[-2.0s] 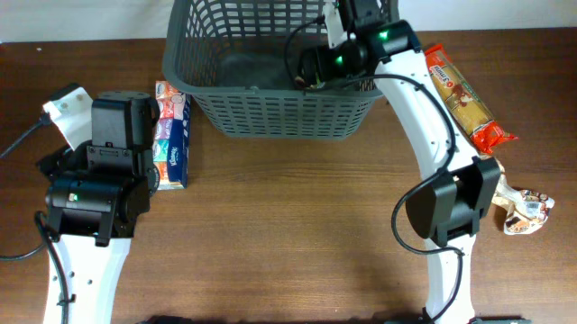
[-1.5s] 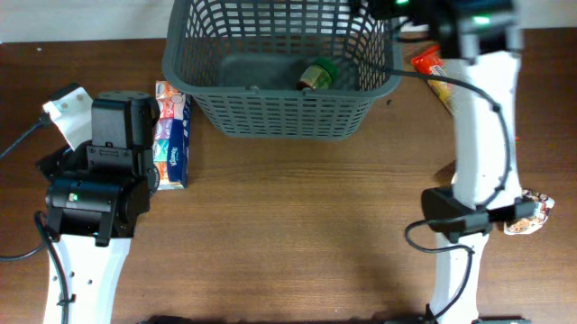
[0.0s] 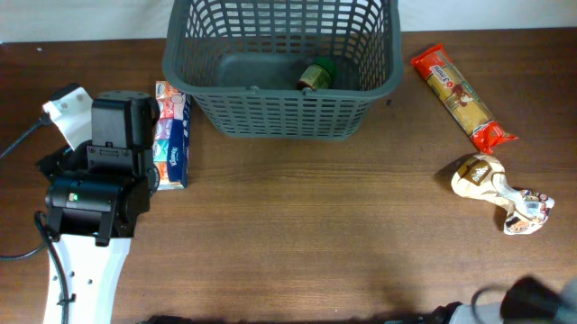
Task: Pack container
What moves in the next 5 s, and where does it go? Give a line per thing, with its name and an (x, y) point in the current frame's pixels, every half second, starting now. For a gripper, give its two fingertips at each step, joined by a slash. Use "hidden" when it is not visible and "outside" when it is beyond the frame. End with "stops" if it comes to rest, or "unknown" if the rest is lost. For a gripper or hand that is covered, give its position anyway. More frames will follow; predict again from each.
beige and brown pouch: (501, 193) (501, 193) (501, 193) (501, 193) (501, 192) (502, 192) (512, 174) (554, 65) (386, 27) (312, 50) (342, 57)
robot's right gripper: outside (551, 175)/(547, 221) (519, 181)/(509, 220) (506, 182)/(495, 218) (507, 187)/(498, 222) (506, 191)/(501, 224) (504, 190)/(504, 191) outside outside (309, 33)/(309, 33) (347, 35)/(353, 34)

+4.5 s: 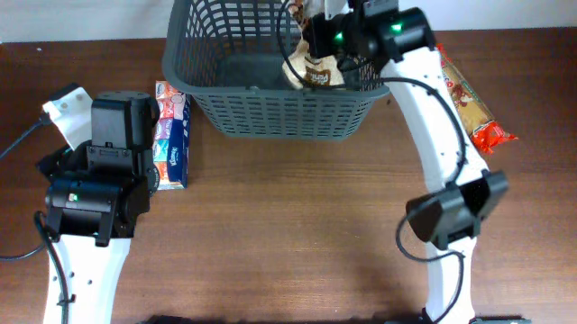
grey plastic basket: (282, 63) (291, 65) (295, 65) stops
green-lidded jar: hidden (319, 76) (299, 71) (286, 68) (288, 69) (279, 74) (279, 73) (284, 71) (285, 70) (282, 72) (280, 73)
beige and brown pouch: (312, 50) (342, 57) (340, 74) (336, 85) stops
robot's right gripper: (309, 33)/(309, 33) (347, 35)/(353, 34) (326, 34)/(365, 32) outside outside/(534, 4) (500, 11)/(556, 16) (488, 49)/(536, 46) (463, 88)/(502, 77) (459, 97)/(495, 86) (450, 116)/(484, 107) (452, 119)/(478, 113)

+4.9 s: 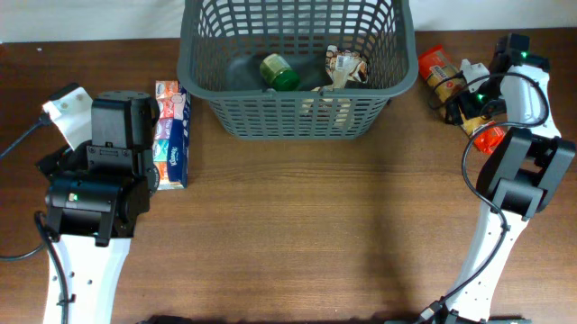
red spaghetti packet: (462, 99) (491, 55) (521, 11) (450, 18) (378, 26) (331, 38) (320, 57) (308, 76) stops
robot's left gripper: (60, 158)/(112, 123) (60, 158)/(112, 123) (59, 158)/(112, 123) (60, 158)/(112, 123) (60, 158)/(112, 123) (60, 158)/(112, 123) (60, 158)/(112, 123) (60, 158)/(112, 123) (60, 158)/(112, 123) (60, 158)/(112, 123) (74, 155)/(126, 122)
robot's right gripper: (448, 120)/(482, 111) (465, 103)/(467, 103) outside outside (332, 3)/(335, 2) (328, 40)/(330, 39) (318, 51)/(341, 43) (306, 20)/(342, 5) outside outside outside

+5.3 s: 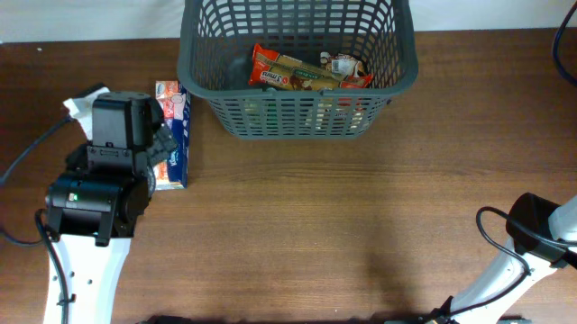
Kleenex tissue multipack: (170, 136) (170, 136) (170, 136) (170, 136) (170, 136) (170, 136) (170, 136) (170, 136) (170, 136) (169, 134) (157, 128)
robot's left gripper: (102, 153)/(153, 125) (119, 139)/(167, 111) (128, 159)/(170, 141) (126, 150)/(170, 141) (126, 121)/(168, 115) (151, 130)/(191, 129) (158, 141)/(196, 140) (162, 150)/(199, 148) (157, 151)/(195, 150) (159, 151)/(192, 150) (168, 146)/(175, 145)

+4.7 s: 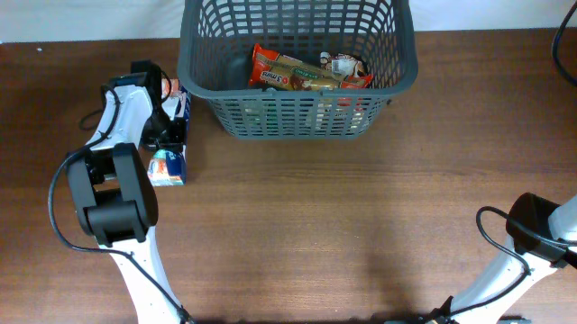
grey plastic basket: (297, 65) (297, 65) (297, 65) (329, 61) (340, 60) stops
beige and brown pouch: (336, 86) (336, 86) (336, 86) (357, 81) (364, 79) stops
red spaghetti packet: (308, 76) (308, 76) (308, 76) (330, 73) (337, 72) stops
Kleenex tissue multipack: (169, 132) (150, 125) (97, 68) (189, 34) hidden hidden (280, 21) (299, 42) (314, 54) (318, 55) (314, 51)
robot's left gripper: (172, 149)/(177, 149) (147, 141)/(154, 139) (110, 70)/(118, 67) outside outside outside outside (305, 17)/(313, 18) (291, 16)/(328, 23) (272, 17)/(318, 25) outside

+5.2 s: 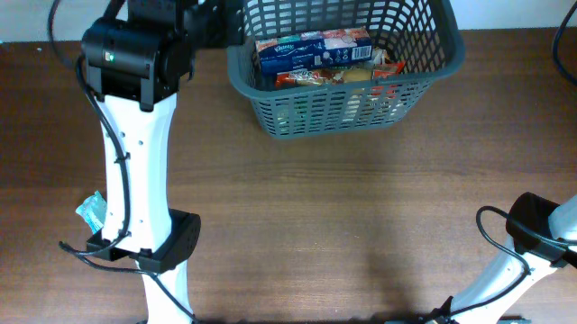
robot's left gripper: (177, 11)/(237, 9) (99, 67)/(136, 23) (100, 136)/(123, 94) (72, 193)/(109, 150) (75, 216)/(113, 181) (109, 236)/(144, 206) (88, 257)/(121, 222) (76, 233)/(108, 199) (89, 237)/(121, 207) (94, 241)/(125, 211) (107, 225)/(108, 224)

